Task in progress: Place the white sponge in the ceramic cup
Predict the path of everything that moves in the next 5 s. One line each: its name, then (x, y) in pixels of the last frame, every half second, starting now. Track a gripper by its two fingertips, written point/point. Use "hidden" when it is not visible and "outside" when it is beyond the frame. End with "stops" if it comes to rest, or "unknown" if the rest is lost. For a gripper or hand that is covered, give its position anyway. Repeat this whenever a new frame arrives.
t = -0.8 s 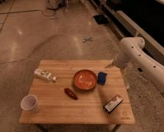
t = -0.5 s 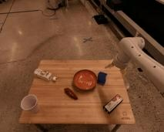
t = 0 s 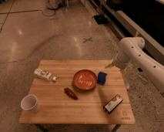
blue and white sponge: (102, 78) (102, 78) (102, 78) (102, 78) (102, 78) (102, 78) (102, 78) (102, 78) (102, 75) (102, 72) (97, 74)
robot's right gripper: (119, 77)/(103, 69) (119, 77)/(103, 69) (119, 77)/(103, 69) (117, 77)/(102, 70) (114, 78)/(100, 72) (111, 77)/(97, 72) (107, 78)/(94, 73) (104, 78)/(96, 75) (101, 73)/(100, 73) (101, 69)/(100, 69) (94, 71)/(93, 71)

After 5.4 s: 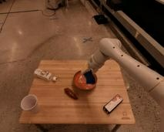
blue and white sponge: (89, 77) (81, 82) (80, 82) (71, 79) (61, 76) (49, 76) (37, 84) (27, 92) (20, 99) (21, 101) (26, 100)
robot's right gripper: (85, 75)/(84, 75) (75, 79)/(74, 79) (75, 79)/(74, 79) (68, 78)/(67, 78) (55, 72)/(54, 72) (44, 73)/(43, 73) (30, 80)/(28, 81) (19, 89)/(18, 90) (12, 96)/(10, 98) (19, 95)/(7, 102) (29, 92)/(12, 100)

